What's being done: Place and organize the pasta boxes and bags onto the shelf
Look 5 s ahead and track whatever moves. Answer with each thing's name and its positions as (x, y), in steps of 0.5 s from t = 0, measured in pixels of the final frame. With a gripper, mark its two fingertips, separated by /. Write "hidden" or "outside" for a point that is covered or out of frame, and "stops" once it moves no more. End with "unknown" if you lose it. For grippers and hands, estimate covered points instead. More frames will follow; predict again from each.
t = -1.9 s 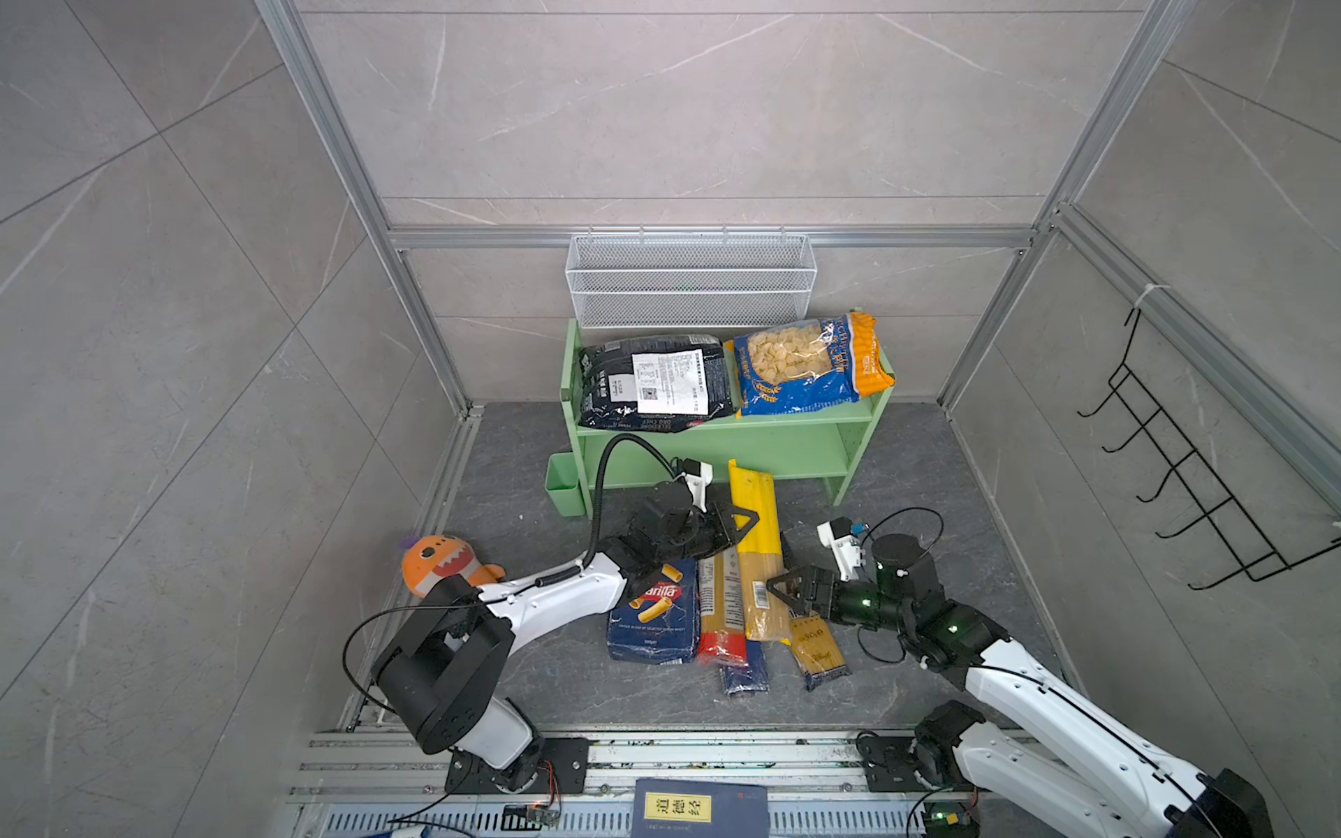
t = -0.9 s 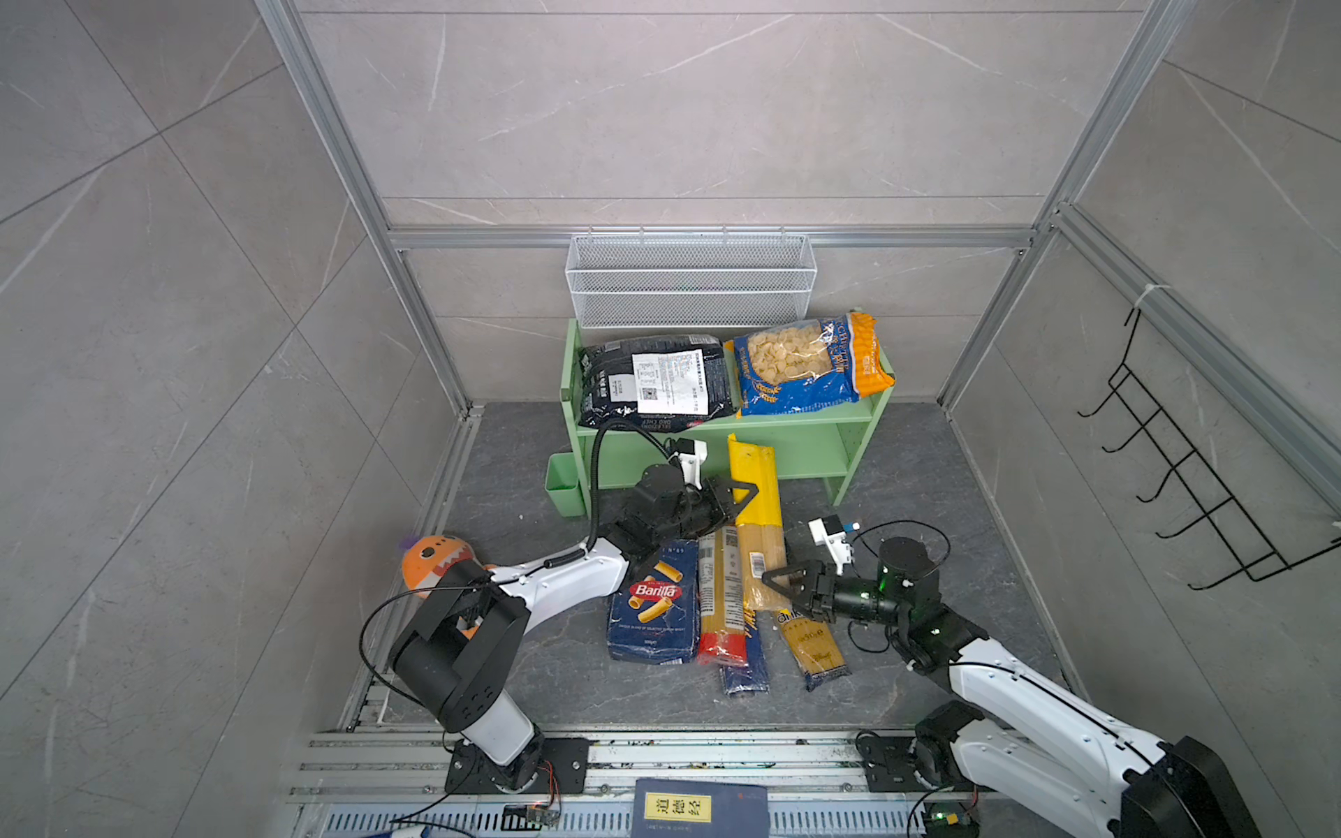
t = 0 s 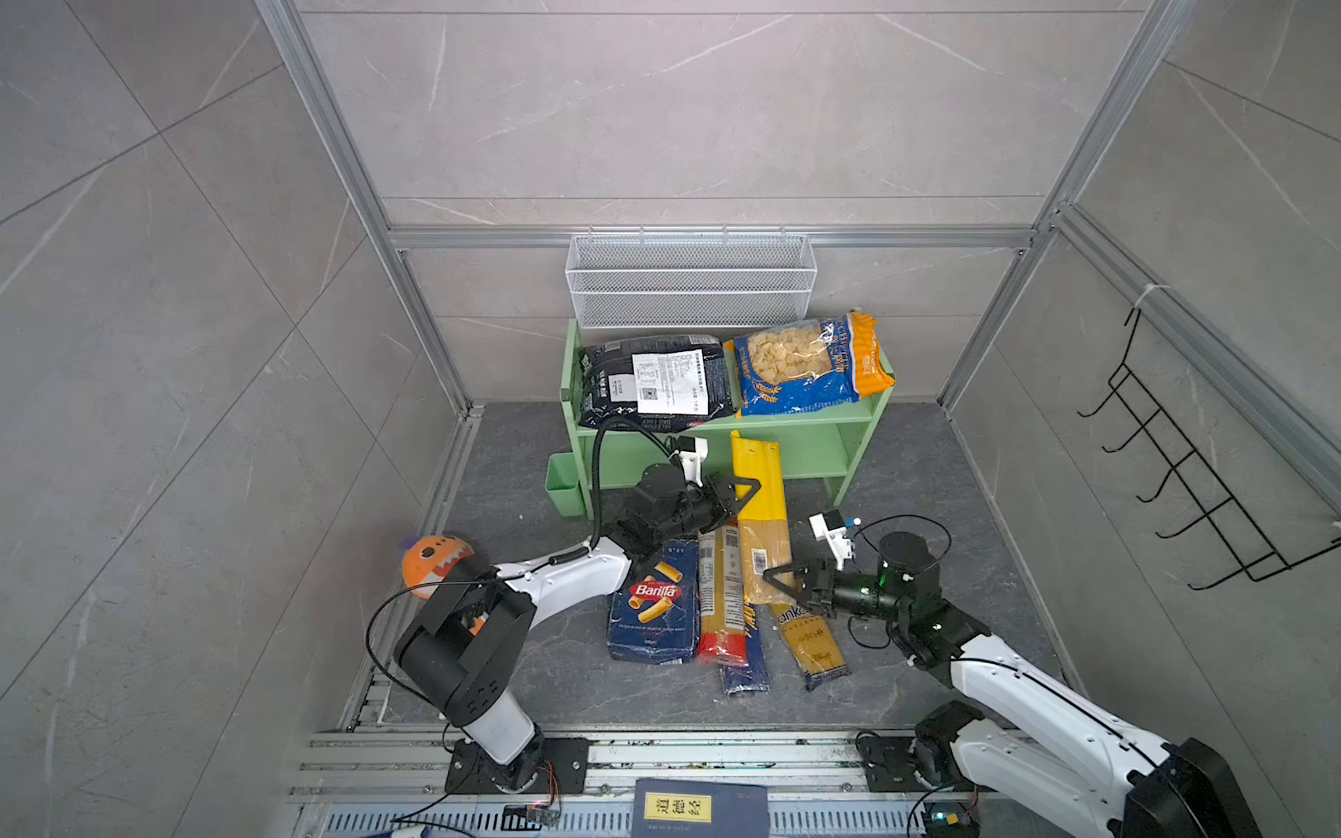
yellow spaghetti bag: (763, 517) (756, 512) (769, 484) (784, 458) (788, 443) stops
left gripper: (761, 484)/(752, 497) (761, 465)/(750, 481) (761, 446)/(746, 465) (754, 496)/(743, 515) (741, 530)/(730, 549) (738, 535)/(726, 554) (733, 538)/(723, 557) (729, 543)/(717, 561) (717, 551)/(704, 572) (697, 565)/(686, 586) (686, 574)/(675, 594)
right gripper: (763, 572)/(771, 582) (757, 561)/(766, 572) (769, 528)/(777, 538) (781, 495)/(789, 505) (786, 478)/(794, 489) (787, 478)/(796, 490) (784, 473)/(796, 488) (790, 473)/(802, 492) (805, 492)/(817, 503) (805, 528)/(816, 538) (799, 536)/(810, 546)

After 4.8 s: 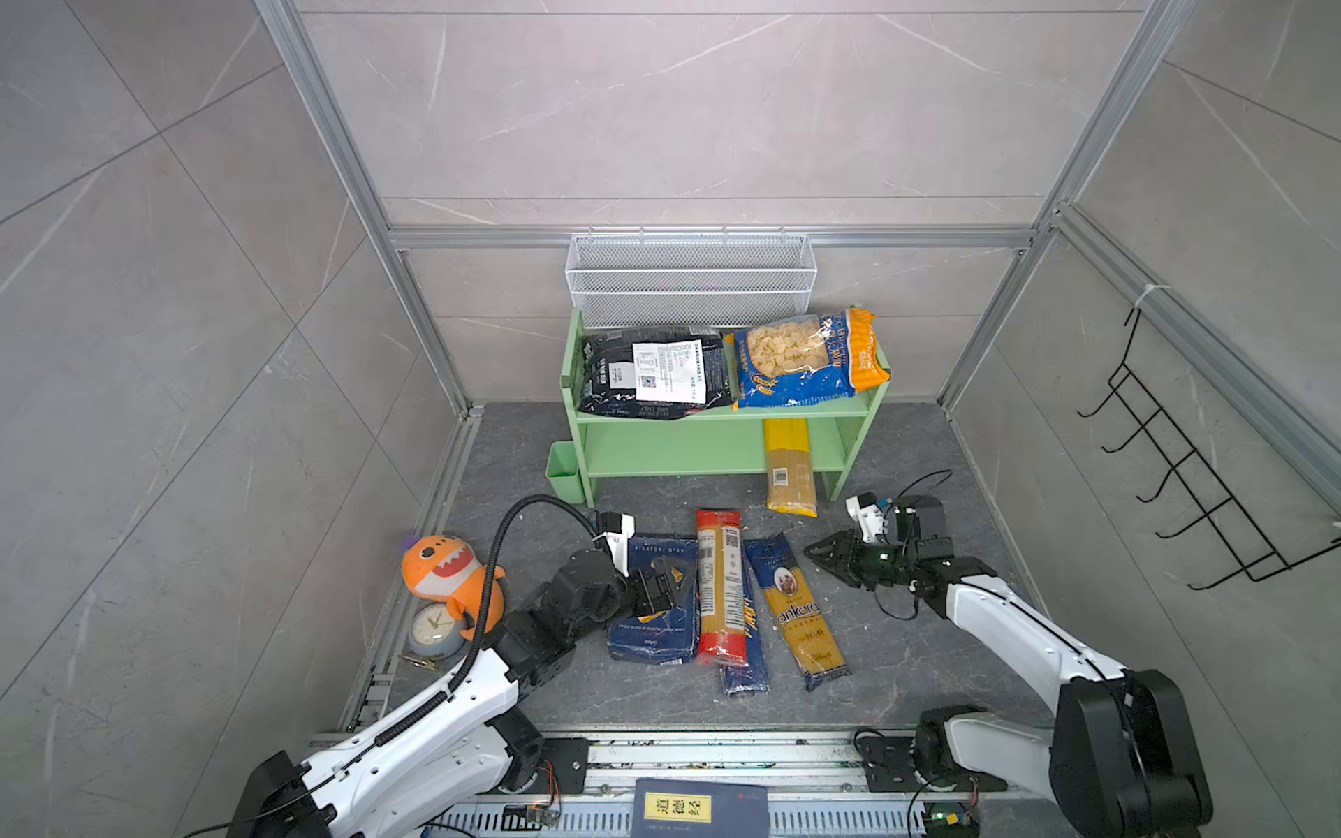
navy and gold spaghetti bag: (796, 610) (796, 610) (796, 610) (796, 610) (796, 610) (796, 610) (792, 610) (784, 608) (784, 614) (778, 603) (757, 563)
left gripper: (685, 574)/(675, 595) (686, 573)/(676, 594) (687, 572)/(677, 593) (687, 572)/(677, 593) (681, 579)/(671, 598) (672, 586)/(664, 606) (667, 589)/(658, 610) (662, 593)/(654, 614) stops
right gripper: (805, 549)/(815, 559) (790, 516)/(801, 527) (780, 492)/(793, 503) (782, 487)/(794, 499) (779, 546)/(787, 561) (786, 610)/(790, 636) (778, 639)/(787, 677) (774, 640)/(786, 678) (780, 656)/(792, 693) (778, 652)/(792, 690) (759, 614)/(772, 649)

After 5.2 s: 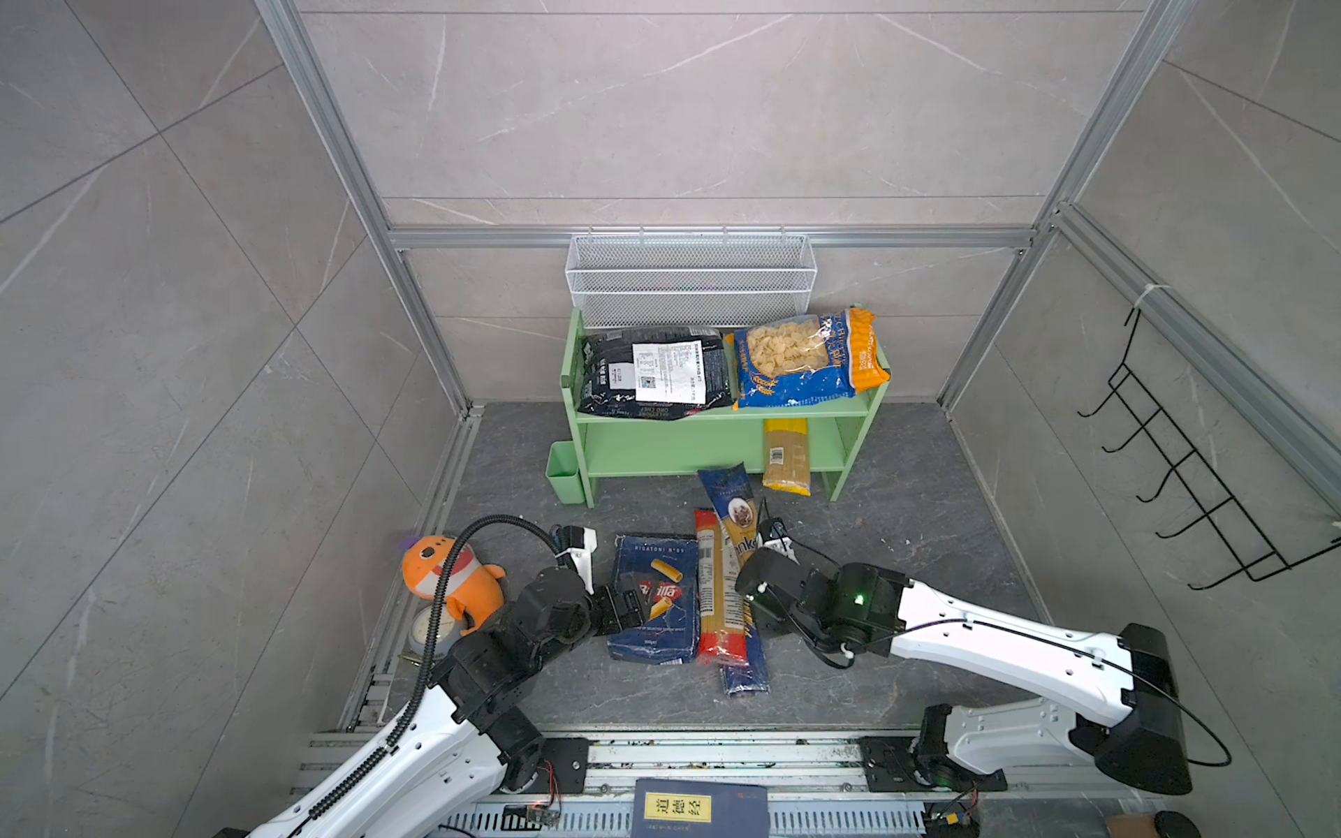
navy and gold spaghetti bag: (748, 545) (754, 496) (755, 465) (765, 447) stops
left gripper: (652, 597)/(643, 618) (643, 599)/(637, 620) (643, 599)/(637, 620) (644, 597)/(637, 618) (645, 595)/(638, 616) (641, 595)/(635, 616) (637, 595)/(631, 616) (629, 601)/(622, 622) (620, 603)/(618, 624) (622, 603)/(620, 624) (639, 600)/(634, 621)
right gripper: (750, 597)/(763, 631) (746, 526)/(758, 555) (742, 491)/(752, 517) (753, 474)/(759, 500) (756, 469)/(762, 496) (755, 467)/(762, 494) (754, 465)/(761, 492) (750, 465)/(754, 494) (750, 459)/(756, 488) (755, 469)/(760, 497) (743, 540)/(749, 566)

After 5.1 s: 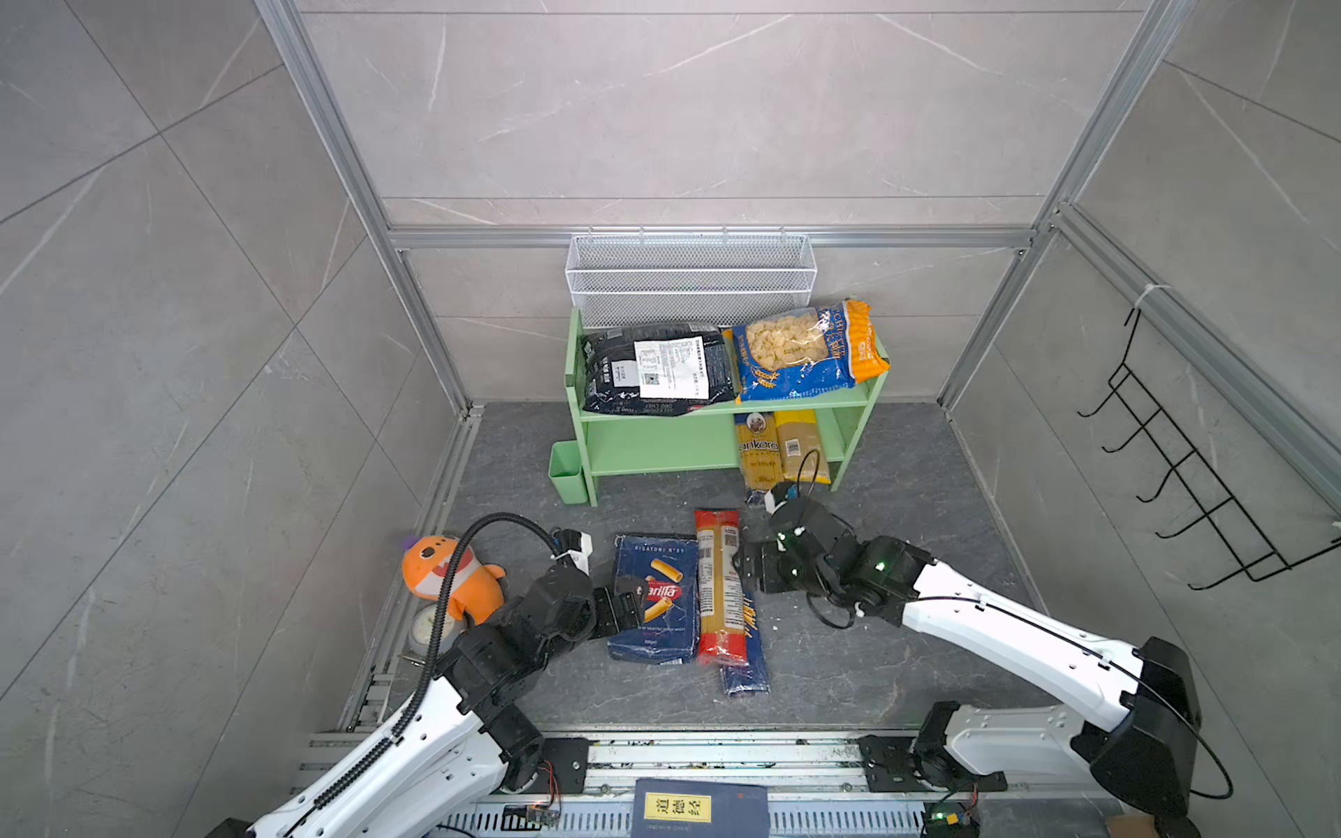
wide blue Barilla pasta box: (654, 599) (653, 598) (652, 596) (650, 595) (647, 594) (644, 593) (640, 594) (636, 595) (642, 593) (658, 575) (673, 527)
left gripper: (643, 599)/(637, 620) (633, 601)/(626, 622) (628, 605)/(619, 626) (618, 612)/(609, 631) (612, 613)/(603, 631) (606, 614)/(597, 631) (606, 612)/(597, 629) (609, 608)/(601, 627) (598, 598)/(600, 619) (590, 588)/(600, 611) (592, 574)/(603, 598)
right gripper: (740, 557)/(746, 582) (683, 624)/(695, 650) (654, 632)/(667, 656) (655, 621)/(665, 642) (649, 619)/(657, 638) (642, 617)/(649, 634) (643, 616)/(650, 633) (650, 616)/(658, 635) (660, 612)/(668, 632) (675, 595)/(683, 616) (690, 552)/(698, 570)

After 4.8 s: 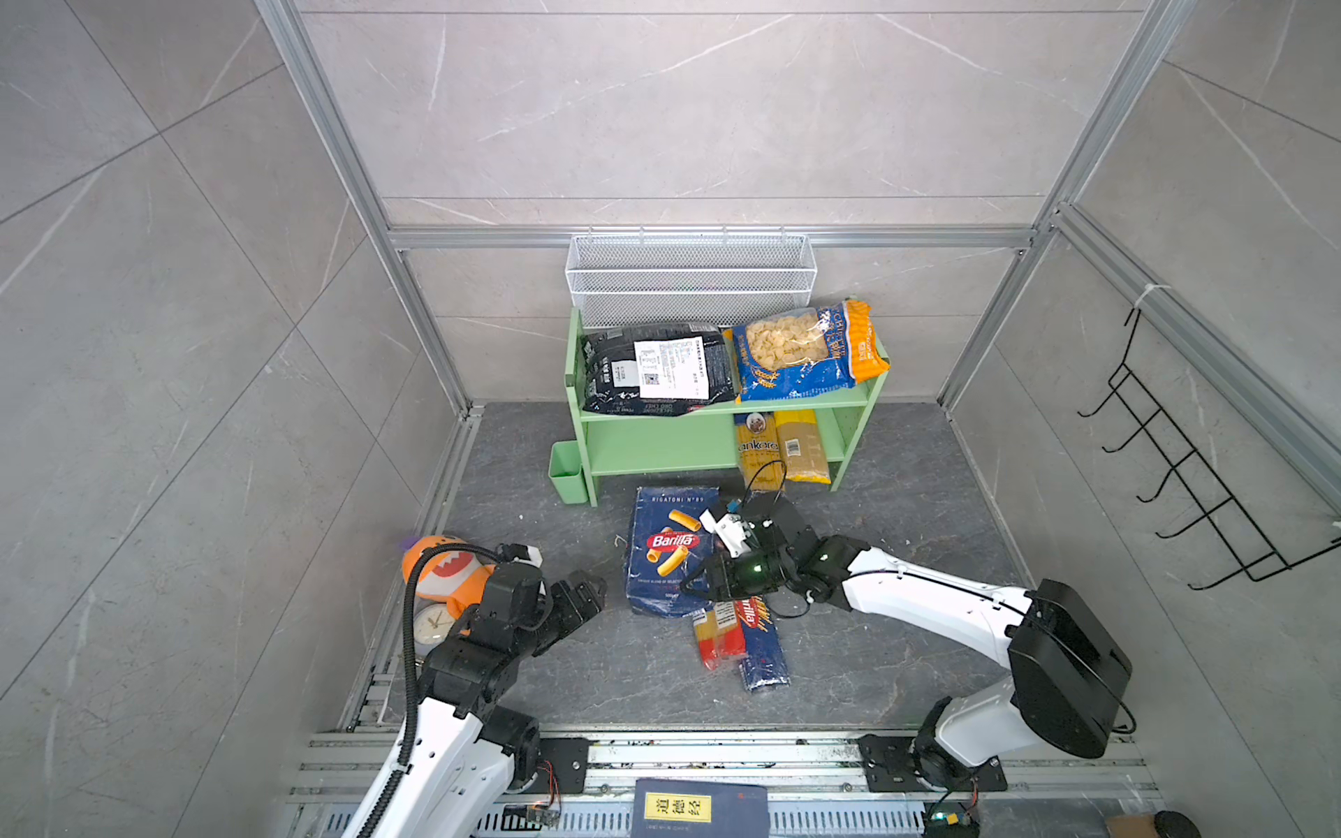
wide blue Barilla pasta box: (673, 551) (675, 490) (666, 469) (657, 448) (644, 432) (629, 428) stops
left gripper: (591, 585)/(601, 608) (593, 559)/(606, 585) (591, 555)/(604, 580) (590, 551)/(602, 576) (589, 549)/(601, 574) (589, 551)/(602, 576) (591, 551)/(604, 576) (593, 551)/(606, 576) (592, 552)/(604, 577) (591, 553)/(601, 578) (591, 568)/(599, 591)
right gripper: (687, 574)/(696, 593) (694, 520)/(702, 536) (686, 493)/(694, 511) (679, 466)/(686, 485) (666, 446)/(673, 465) (647, 439)/(656, 458) (640, 444)/(651, 465) (658, 457)/(668, 476) (664, 473)/(675, 488) (668, 492)/(681, 503) (654, 559)/(666, 570)

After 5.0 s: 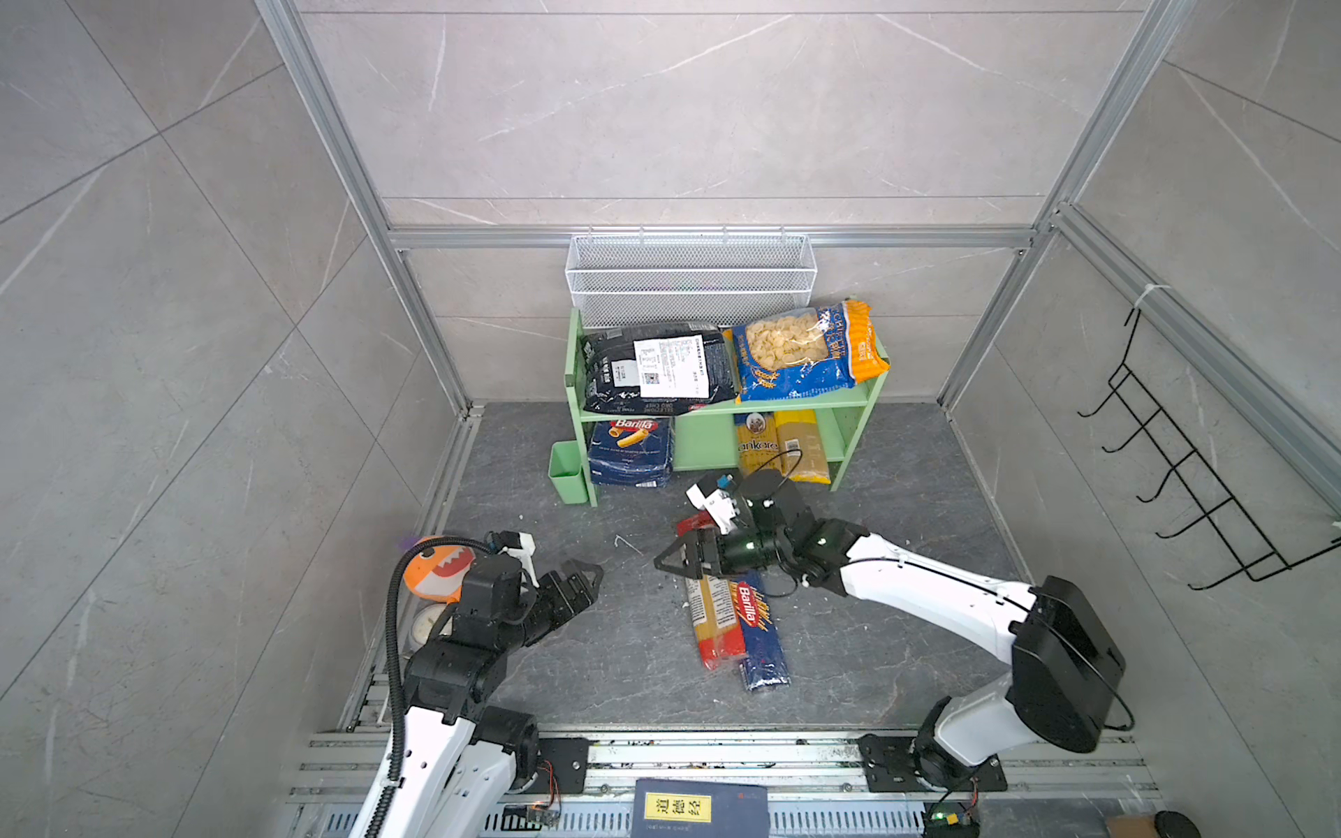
left gripper: (591, 568)/(599, 591) (593, 568)/(603, 589) (603, 548)/(615, 566) (608, 537)/(620, 553) (608, 534)/(620, 551) (608, 534)/(620, 551) (608, 534)/(620, 551) (608, 534)/(620, 551) (607, 534)/(620, 551) stops
right gripper: (654, 559)/(666, 570) (735, 605)/(750, 626) (786, 534)/(797, 552) (803, 487)/(813, 504) (799, 471)/(810, 487) (799, 458)/(809, 477) (802, 457)/(811, 476) (812, 456)/(822, 476) stops

